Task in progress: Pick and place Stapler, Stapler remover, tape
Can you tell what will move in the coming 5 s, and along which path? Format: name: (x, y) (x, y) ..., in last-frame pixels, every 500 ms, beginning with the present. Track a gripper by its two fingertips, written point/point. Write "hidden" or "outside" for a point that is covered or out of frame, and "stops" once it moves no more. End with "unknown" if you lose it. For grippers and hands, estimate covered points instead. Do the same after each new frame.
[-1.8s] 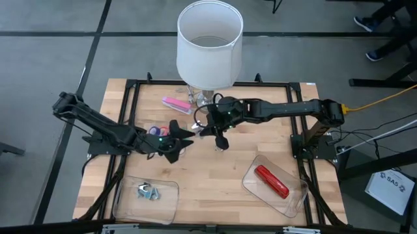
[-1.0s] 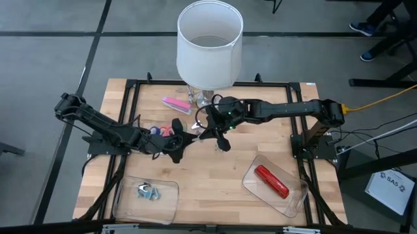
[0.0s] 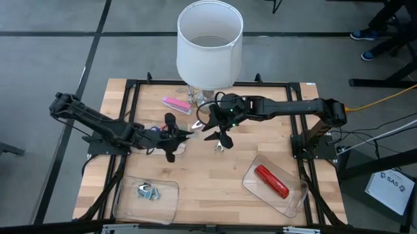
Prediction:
pale green staple remover: (194, 135) (180, 142) (169, 162) (159, 172) (154, 180) (149, 188) (150, 192) (162, 190) stops
robot's left gripper: (191, 134)/(191, 135) (179, 141)/(179, 143) (168, 160)/(167, 162) (158, 170)/(157, 172) (151, 180)/(151, 181) (146, 187)/(146, 189) (149, 185)/(148, 189) (148, 181)/(147, 185) (155, 165)/(153, 170) (164, 141)/(164, 146) (172, 125)/(173, 130)
robot's right gripper: (204, 140)/(202, 132) (206, 139)/(204, 131) (206, 139)/(204, 131) (206, 141)/(205, 133) (206, 141)/(205, 134) (207, 142)/(205, 134) (207, 142)/(206, 134) (207, 142)/(206, 134) (206, 141)/(205, 134) (205, 137)/(204, 129) (204, 131)/(204, 123)

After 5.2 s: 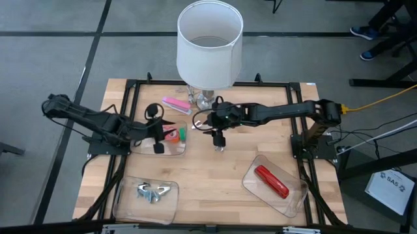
robot's left gripper: (175, 124)/(176, 129) (178, 123)/(179, 127) (179, 121)/(180, 125) (178, 119)/(180, 123) (178, 118)/(179, 122) (178, 119)/(180, 124) (178, 119)/(180, 124) (178, 119)/(180, 123) (178, 119)/(180, 123) (176, 114)/(178, 118) (177, 118)/(178, 126)

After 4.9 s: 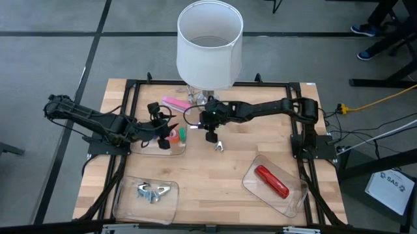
purple staple remover: (195, 127) (189, 129) (186, 133) (184, 136) (183, 136) (181, 136) (180, 137) (177, 142) (168, 157) (155, 177) (152, 192)
robot's left gripper: (176, 116)/(178, 123) (178, 125)/(178, 133) (185, 127)/(184, 134) (181, 127)/(180, 135) (179, 129)/(178, 136) (181, 129)/(181, 130) (182, 133)/(182, 134) (179, 140)/(179, 141) (169, 158)/(169, 160) (153, 181)/(152, 182) (149, 194)/(149, 195)
robot's right gripper: (198, 128)/(198, 128) (191, 129)/(191, 129) (188, 134)/(188, 134) (189, 133)/(189, 133) (184, 132)/(184, 132) (183, 131)/(183, 131) (183, 132)/(182, 130) (183, 134)/(182, 128) stops

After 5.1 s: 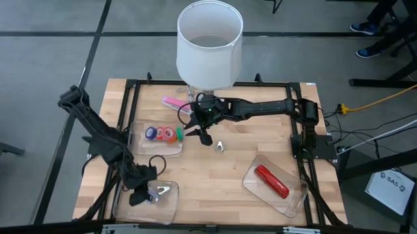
purple staple remover: (152, 194) (154, 198) (153, 199) (159, 210) (161, 214) stops
robot's left gripper: (149, 197)/(149, 198) (152, 200)/(152, 202) (151, 200)/(151, 203) (147, 195)/(145, 200) (150, 179)/(148, 185) (158, 169)/(156, 174) (164, 161)/(162, 165) (170, 151)/(169, 154) (170, 152)/(170, 154) (174, 160)/(173, 162) (160, 169)/(159, 170)
robot's right gripper: (186, 135)/(184, 129) (186, 135)/(184, 129) (186, 135)/(184, 129) (186, 135)/(184, 129) (187, 137)/(185, 131) (192, 144)/(191, 139) (198, 150)/(197, 144) (202, 151)/(201, 146) (203, 153)/(201, 148) (203, 157)/(202, 151) (206, 161)/(205, 155)

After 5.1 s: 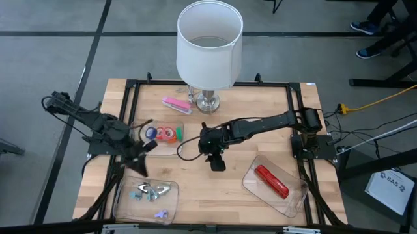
robot's left gripper: (148, 176)/(148, 176) (167, 144)/(167, 144) (171, 138)/(171, 138) (171, 137)/(171, 137) stops
robot's right gripper: (206, 161)/(205, 155) (215, 157)/(214, 151) (215, 146)/(212, 141) (216, 147)/(214, 144) (217, 149)/(215, 146) (212, 149)/(212, 147) (225, 155)/(225, 155) (221, 156)/(221, 154) (231, 154)/(231, 149) (232, 151)/(231, 146) (241, 140)/(239, 135)

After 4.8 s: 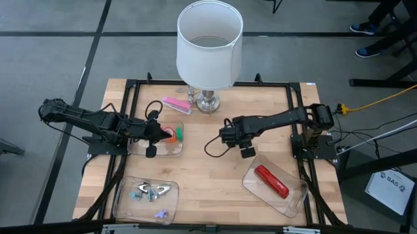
silver staple remover: hidden hidden hidden hidden hidden hidden hidden (182, 124) (178, 130) (178, 134) (180, 134)
robot's left gripper: (172, 136)/(172, 136) (172, 134)/(172, 134) (172, 132)/(172, 132) (172, 131)/(172, 131) (172, 131)/(172, 131) (172, 131)/(172, 131) (171, 130)/(171, 132) (173, 125)/(173, 131) (173, 120)/(174, 128) (174, 124)/(175, 130) (174, 130)/(174, 135)
robot's right gripper: (243, 142)/(241, 136) (243, 137)/(240, 132) (244, 138)/(239, 135) (241, 136)/(237, 133) (234, 136)/(233, 135) (214, 141)/(214, 141) (198, 134)/(198, 134) (182, 124)/(182, 124) (180, 130)/(180, 130) (179, 134)/(179, 134) (182, 135)/(182, 135)

